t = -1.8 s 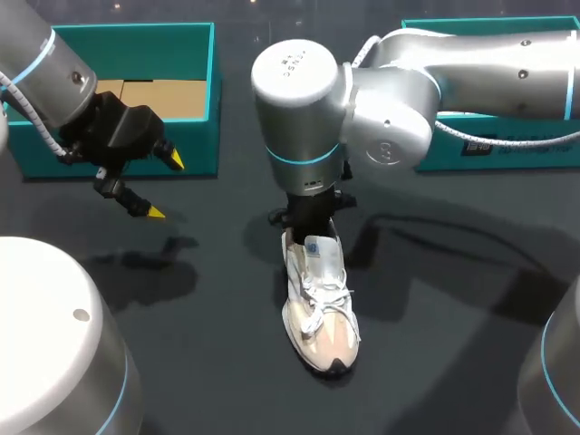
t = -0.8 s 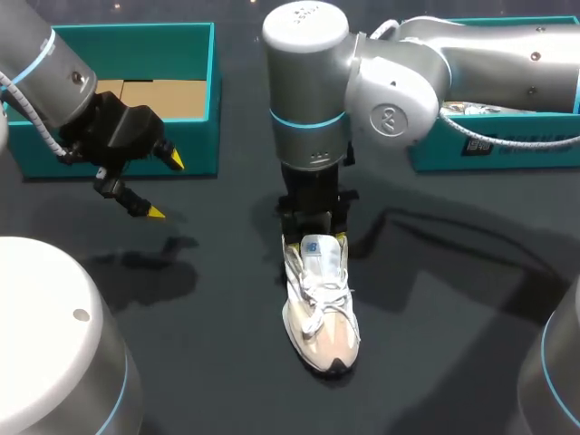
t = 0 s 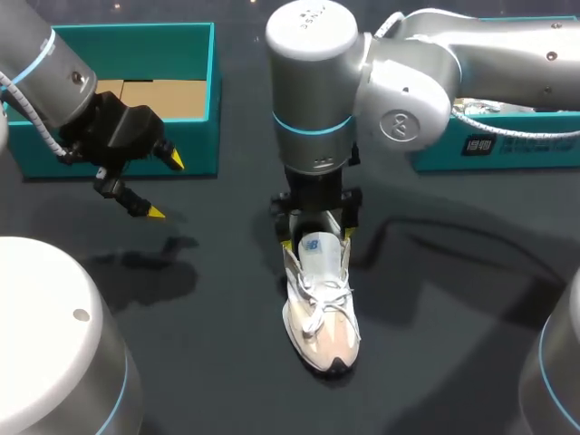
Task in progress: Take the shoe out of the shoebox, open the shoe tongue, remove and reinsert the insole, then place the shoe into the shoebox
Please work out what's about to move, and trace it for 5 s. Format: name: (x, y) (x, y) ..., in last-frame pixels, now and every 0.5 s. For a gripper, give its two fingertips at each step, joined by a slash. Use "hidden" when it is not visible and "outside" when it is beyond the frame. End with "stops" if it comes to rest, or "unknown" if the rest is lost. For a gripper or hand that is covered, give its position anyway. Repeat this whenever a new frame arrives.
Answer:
robot's right gripper: (291, 247)/(339, 237) (295, 241)/(346, 232) (296, 258)/(349, 251) (317, 276)/(339, 274) (308, 273)/(327, 269) (300, 263)/(315, 260) (311, 263)/(327, 259) (313, 264)/(328, 261) (312, 249)/(330, 242) (319, 233)/(338, 216) (321, 243)/(343, 204)

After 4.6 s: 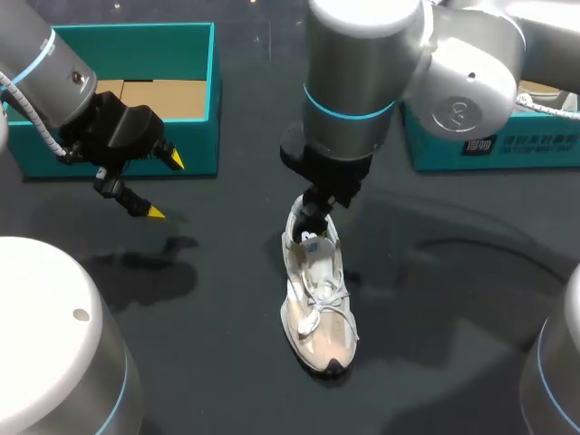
white and beige sneaker: (318, 289) (318, 289) (318, 289) (318, 289) (318, 289) (318, 289) (318, 289) (319, 283) (321, 275) (323, 266) (329, 253)
robot's right gripper: (318, 234)/(339, 211) (323, 243)/(344, 204) (314, 227)/(319, 179) (309, 218)/(305, 174) (310, 224)/(305, 182) (309, 228)/(304, 189) (306, 229)/(303, 200) (305, 227)/(304, 208) (308, 218)/(308, 212) (316, 197)/(316, 190) (331, 171)/(331, 164)

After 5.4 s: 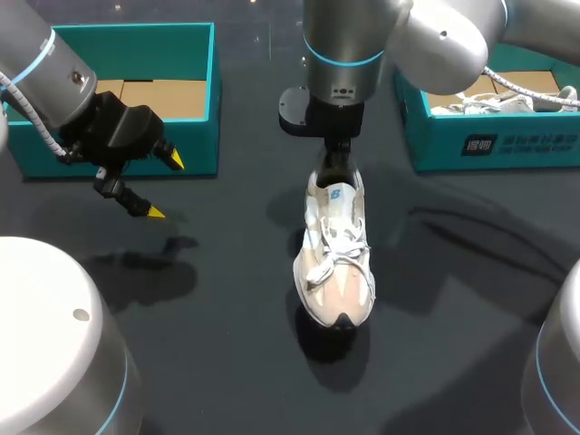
white and beige sneaker: (334, 242) (388, 187) (398, 161) (458, 111) (526, 61) (528, 58) (541, 46) (534, 37) (528, 29) (524, 19) (522, 7)
robot's right gripper: (333, 169)/(333, 162) (383, 115)/(383, 108) (387, 96)/(386, 89) (444, 46)/(443, 39) (505, 10)/(504, 3) (508, 7)/(507, 0) outside outside outside outside outside

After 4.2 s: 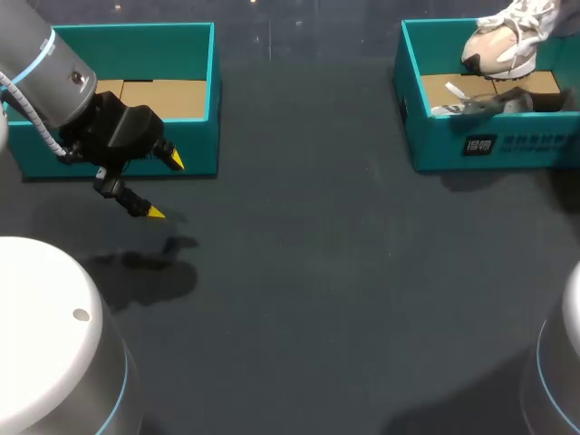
white and beige sneaker: (526, 26) (523, 14) (521, 2) (519, 2) (517, 6) (513, 15) (509, 27) (506, 40) (501, 53) (498, 59) (494, 65)
robot's right gripper: outside outside outside outside outside outside outside outside (574, 42)/outside (564, 46)/(572, 44) (558, 57)/(566, 55)

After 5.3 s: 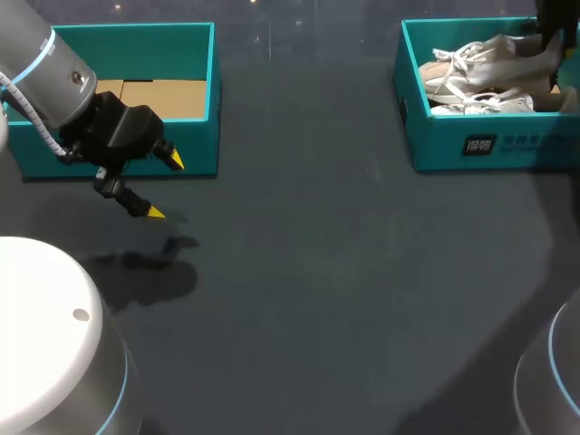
robot's left gripper: (176, 172)/(160, 216) (176, 172)/(160, 216) (176, 172)/(160, 216) (176, 172)/(160, 216) (176, 172)/(160, 216) (176, 172)/(160, 216) (176, 172)/(160, 216) (176, 172)/(160, 216) (176, 172)/(160, 216) (151, 147)/(149, 190) (102, 124)/(121, 163)
robot's right gripper: (555, 61)/(563, 59) (552, 55)/(560, 53) (552, 61)/(559, 59) (549, 64)/(556, 62) (545, 68)/(552, 67) (544, 73)/(551, 72) (541, 74)/(554, 71) (532, 70)/(561, 64) (532, 49)/(575, 43) (537, 32)/outside (541, 35)/outside

